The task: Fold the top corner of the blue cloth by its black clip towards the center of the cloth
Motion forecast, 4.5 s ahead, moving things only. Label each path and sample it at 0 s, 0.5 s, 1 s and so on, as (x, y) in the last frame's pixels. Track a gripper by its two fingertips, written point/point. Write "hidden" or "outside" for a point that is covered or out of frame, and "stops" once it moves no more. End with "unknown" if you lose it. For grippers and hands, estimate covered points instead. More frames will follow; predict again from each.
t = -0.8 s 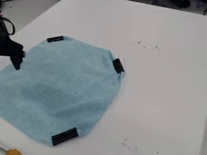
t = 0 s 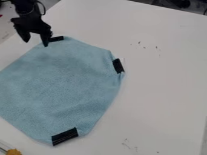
blue cloth with black clips: (58, 88) (58, 88) (58, 88) (58, 88) (58, 88) (58, 86) (57, 88) (57, 92) (56, 96) (56, 99)
black robot gripper: (27, 42)/(46, 47) (42, 34)/(59, 38) (47, 36)/(62, 41) (50, 36)/(63, 40) (55, 39)/(61, 40) (55, 33)/(58, 34) (51, 44)/(54, 45) (48, 61)/(59, 63) (46, 78)/(64, 81) (44, 91)/(68, 95)

